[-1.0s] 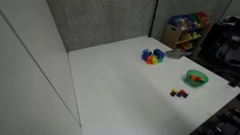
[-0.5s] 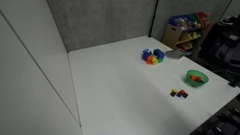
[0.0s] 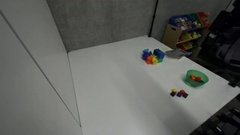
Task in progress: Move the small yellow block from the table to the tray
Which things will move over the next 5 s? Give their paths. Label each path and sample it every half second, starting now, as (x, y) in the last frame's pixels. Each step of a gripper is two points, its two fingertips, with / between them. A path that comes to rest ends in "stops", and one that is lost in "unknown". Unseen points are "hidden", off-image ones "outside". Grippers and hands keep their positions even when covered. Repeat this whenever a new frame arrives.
gripper: (231, 43)/(212, 44) (208, 51)/(192, 52) (195, 63)/(182, 65) (192, 69)/(179, 71) (190, 74)/(178, 76) (183, 82)/(171, 82) (180, 87)/(168, 87) (181, 90)/(169, 90) (180, 89)/(168, 89) (178, 89)/(167, 88) (176, 91)/(168, 91)

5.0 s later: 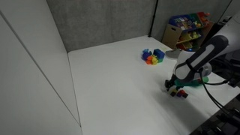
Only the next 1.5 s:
small yellow block: (174, 91) (173, 87) (185, 78) (198, 71)
gripper: (176, 91)/(168, 91) (173, 88)/(170, 88) (182, 77)/(178, 76) (203, 71)/(197, 70)

